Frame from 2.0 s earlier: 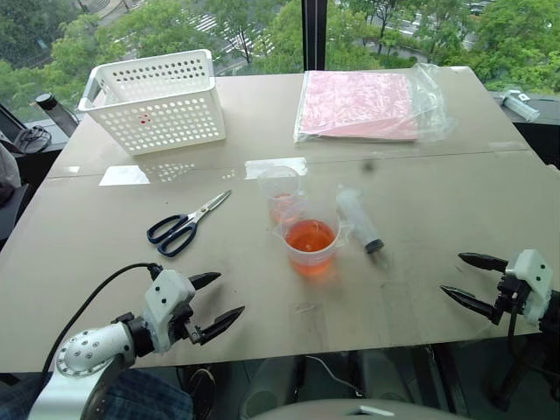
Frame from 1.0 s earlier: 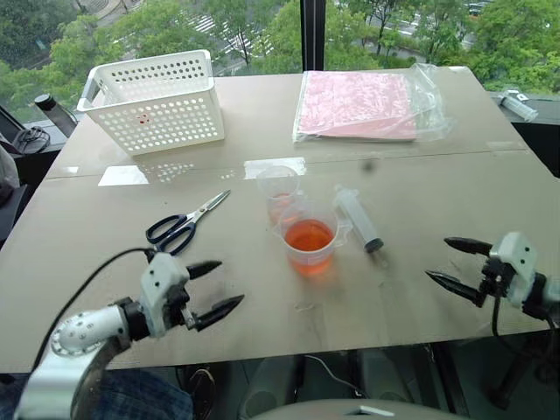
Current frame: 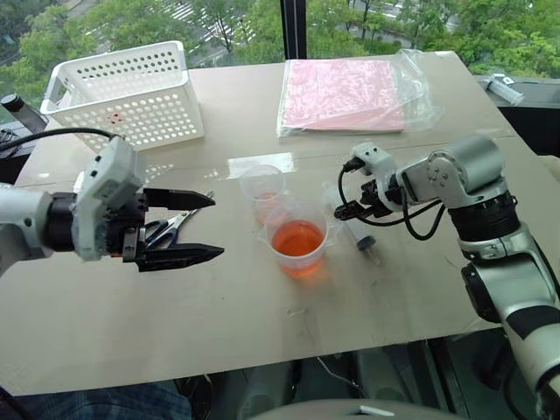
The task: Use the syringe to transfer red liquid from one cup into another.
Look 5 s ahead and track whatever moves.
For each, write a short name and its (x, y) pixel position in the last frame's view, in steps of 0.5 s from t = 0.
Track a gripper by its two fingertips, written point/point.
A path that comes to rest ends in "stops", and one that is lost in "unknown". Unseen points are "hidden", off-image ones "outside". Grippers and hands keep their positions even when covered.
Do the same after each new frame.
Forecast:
clear plastic syringe: (350, 218) (343, 215) (339, 209) (328, 156) (313, 85) (269, 96) (259, 137) (265, 153) (270, 160) (271, 163) (275, 163)
left gripper: (215, 203)/(224, 250) (215, 183)/(227, 230) (213, 167)/(229, 213) (218, 162)/(235, 207) (214, 84)/(236, 111) (198, 60)/(214, 83) (221, 52)/(223, 79) (245, 67)/(244, 86) (257, 84)/(257, 91) (254, 96)/(254, 100) (257, 117)/(257, 123)
right gripper: (345, 206)/(334, 214) (338, 202)/(324, 210) (335, 196)/(320, 206) (328, 138)/(311, 146) (315, 60)/(295, 71) (273, 62)/(245, 87) (262, 108)/(235, 138) (266, 126)/(241, 155) (270, 133)/(247, 162) (272, 136)/(248, 164) (277, 136)/(254, 162)

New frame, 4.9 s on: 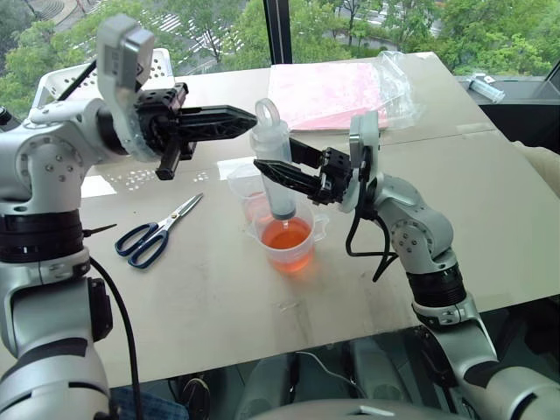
clear plastic syringe: (275, 163) (277, 162) (278, 162) (281, 163) (283, 166) (284, 178) (283, 192) (287, 200) (290, 202) stops
left gripper: (256, 118)/(256, 122) (260, 114)/(259, 126) (259, 108)/(259, 128) (274, 110)/(274, 123) (287, 114)/(287, 120) (290, 132)/(290, 138) (289, 152)/(289, 157) (292, 162)/(292, 168) (293, 164)/(293, 170) stops
right gripper: (277, 136)/(254, 162) (278, 135)/(256, 161) (280, 136)/(258, 161) (282, 137)/(260, 163) (283, 140)/(262, 167) (283, 155)/(263, 182) (281, 173)/(263, 197) (285, 183)/(269, 206) (287, 186)/(271, 208) (286, 186)/(270, 207) (283, 175)/(267, 212)

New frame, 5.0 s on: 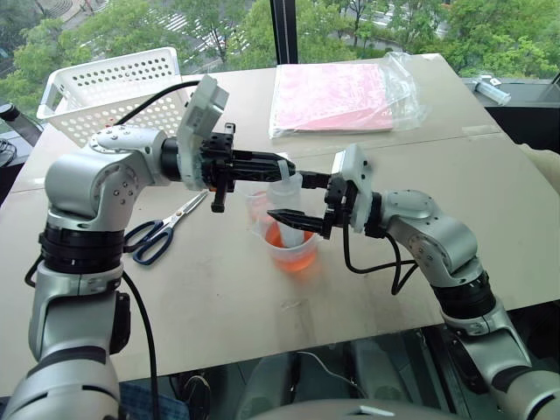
clear plastic syringe: (288, 206) (288, 205) (286, 205) (283, 207) (283, 207) (292, 193) (293, 194) (292, 188) (294, 178) (294, 177) (290, 166)
left gripper: (296, 165)/(296, 171) (295, 163)/(295, 170) (292, 154)/(293, 175) (287, 144)/(290, 182) (289, 165)/(289, 171) (299, 151)/(299, 157) (299, 147)/(299, 152) (286, 133)/(285, 149) (267, 119)/(267, 133) (262, 113)/(263, 127) (258, 103)/(259, 116)
right gripper: (283, 175)/(267, 212) (286, 187)/(272, 212) (286, 190)/(272, 212) (284, 192)/(270, 215) (283, 192)/(269, 214) (293, 179)/(278, 201) (294, 184)/(279, 206) (294, 183)/(278, 204) (296, 174)/(279, 194) (296, 172)/(278, 191) (293, 159)/(274, 179)

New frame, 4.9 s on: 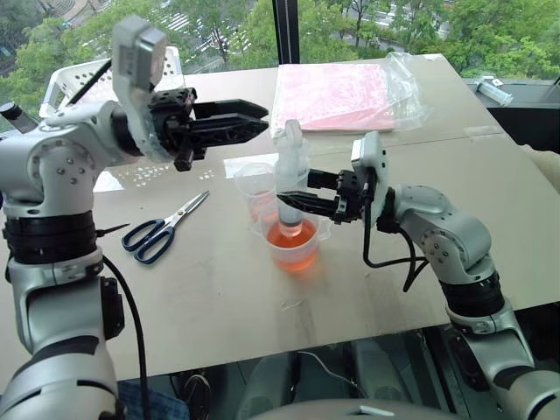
clear plastic syringe: (291, 180) (284, 107) (264, 107) (247, 123) (242, 125) (243, 130) (243, 135) (239, 139) (243, 130) (235, 114) (283, 144)
left gripper: (268, 112)/(269, 125) (219, 69)/(223, 79) (213, 60)/(217, 69) (221, 56)/(226, 66) (229, 64)/(232, 77) (232, 73)/(233, 80) (230, 86)/(231, 92) (227, 92)/(228, 99) (226, 87)/(233, 103) (211, 77)/(216, 92) (209, 123)/(216, 139)
right gripper: (294, 174)/(277, 194) (290, 97)/(264, 118) (268, 98)/(246, 119) (251, 114)/(232, 134) (246, 115)/(227, 136) (247, 120)/(230, 142) (245, 123)/(228, 144) (242, 121)/(223, 142) (245, 109)/(225, 129) (238, 92)/(216, 113) (287, 116)/(263, 135)

